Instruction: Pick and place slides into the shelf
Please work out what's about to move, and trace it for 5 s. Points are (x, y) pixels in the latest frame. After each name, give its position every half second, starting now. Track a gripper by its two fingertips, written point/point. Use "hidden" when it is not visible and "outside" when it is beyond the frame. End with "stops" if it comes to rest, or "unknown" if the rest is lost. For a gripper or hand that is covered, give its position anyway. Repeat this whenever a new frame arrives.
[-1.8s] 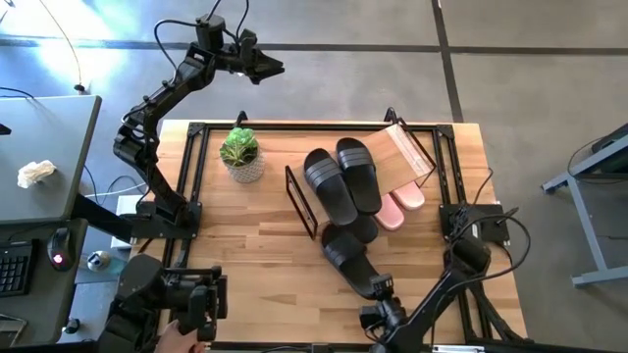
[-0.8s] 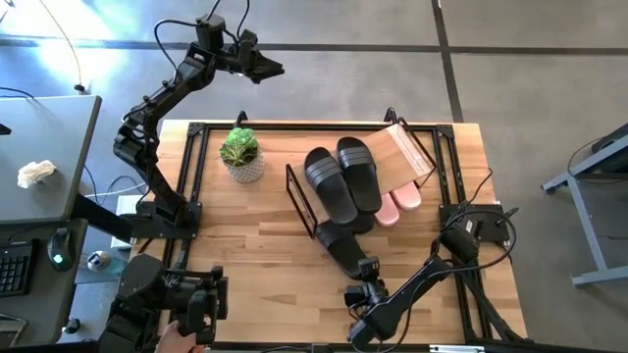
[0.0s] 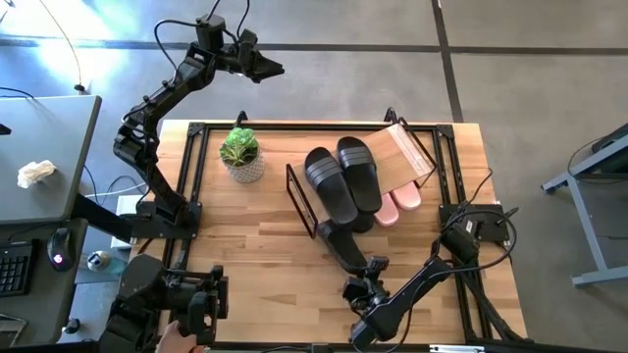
black slide sandal: (341, 241) (336, 237) (332, 234) (328, 230) (324, 226) (321, 223) stops
robot's right gripper: (358, 264)/(359, 262) (351, 254)/(352, 252) (347, 252)/(348, 250) (341, 249)/(342, 248) (337, 246)/(338, 244) (335, 247)/(338, 242) (333, 249)/(339, 241) (341, 258)/(350, 249) (353, 262)/(363, 255) (355, 283)/(355, 283) (330, 287)/(330, 287)

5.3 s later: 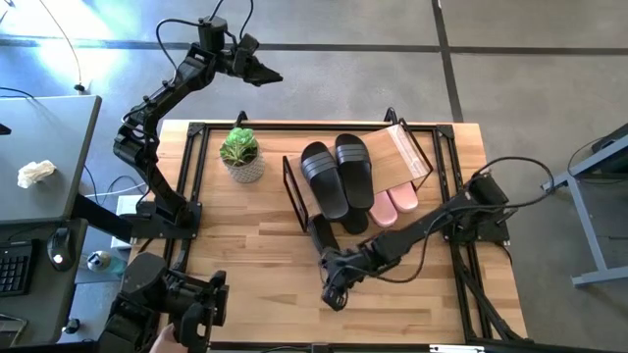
black slide sandal: (318, 226) (317, 226) (311, 217) (310, 217) (310, 217) (310, 217) (310, 217) (310, 216) (310, 215) (309, 213) (307, 210)
robot's left gripper: (281, 79)/(279, 77) (281, 81)/(279, 79) (284, 82)/(281, 83) (271, 122)/(268, 125) (257, 196)/(257, 197) (276, 207)/(276, 207) (284, 206)/(284, 207) (294, 210)/(294, 210) (296, 209)/(296, 209) (298, 206)/(298, 206) (295, 202)/(295, 202)
robot's right gripper: (324, 291)/(324, 291) (331, 262)/(331, 262) (333, 248)/(333, 248) stops

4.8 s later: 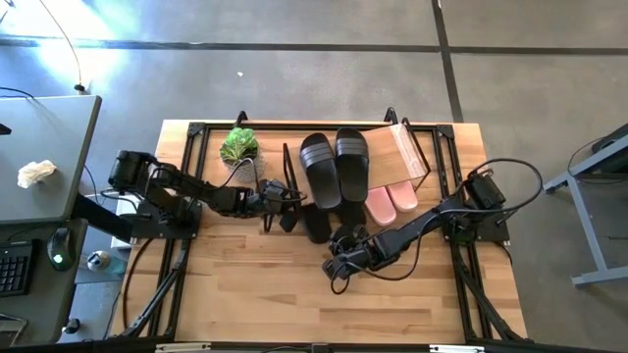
robot's right gripper: (329, 248)/(329, 248) (333, 247)/(333, 247) (349, 258)/(349, 258) (365, 244)/(365, 244) (334, 246)/(334, 246) (329, 241)/(329, 241) (329, 238)/(329, 238) (330, 232)/(330, 232) (330, 239)/(330, 239) (340, 244)/(340, 244) (345, 245)/(345, 245)

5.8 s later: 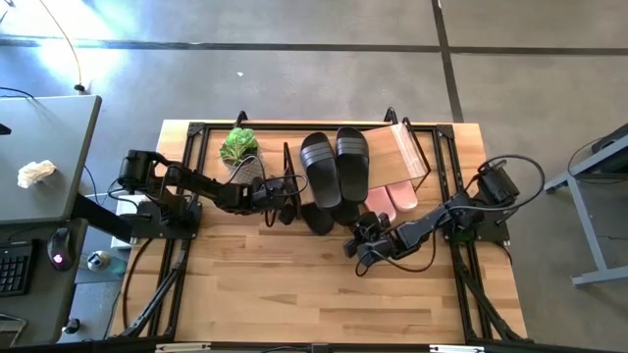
robot's right gripper: (349, 227)/(349, 227) (347, 230)/(347, 230) (331, 240)/(331, 240) (326, 233)/(326, 233) (326, 231)/(326, 231) (328, 251)/(328, 251) (376, 248)/(376, 248) (385, 242)/(385, 242) (391, 228)/(391, 228) (384, 222)/(384, 222) (382, 219)/(382, 219)

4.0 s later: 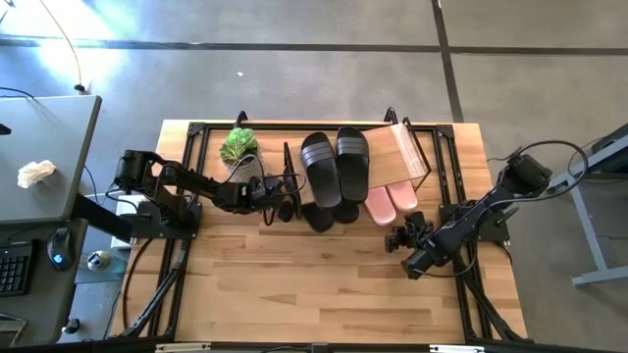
pink slide sandal: (372, 195) (370, 191) (369, 188) (369, 187) stops
robot's right gripper: (391, 228)/(391, 228) (384, 222)/(384, 222) (382, 219)/(382, 219) (392, 221)/(392, 220) (404, 219)/(404, 219) (403, 214)/(403, 214) (398, 216)/(398, 216) (389, 218)/(389, 218) (383, 212)/(383, 212) (384, 214)/(384, 214) (384, 243)/(384, 243)

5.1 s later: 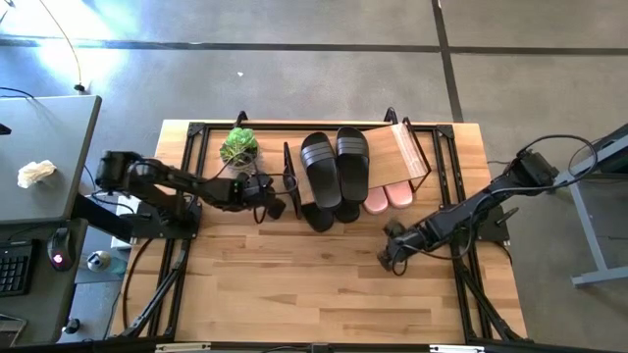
robot's left gripper: (274, 191)/(274, 191) (269, 238)/(269, 238) (287, 201)/(287, 201) (256, 103)/(256, 103) (237, 104)/(237, 104) (217, 120)/(217, 120) (214, 134)/(214, 134) (222, 143)/(222, 143) (221, 149)/(221, 149) (231, 158)/(231, 158) (241, 167)/(241, 167)
robot's right gripper: (384, 254)/(384, 254) (383, 287)/(383, 287) (327, 227)/(327, 227) (382, 132)/(382, 132) (435, 130)/(435, 130) (454, 137)/(454, 137) (439, 151)/(439, 151) (423, 160)/(423, 160) (430, 162)/(430, 162) (420, 166)/(420, 166) (404, 177)/(404, 177)

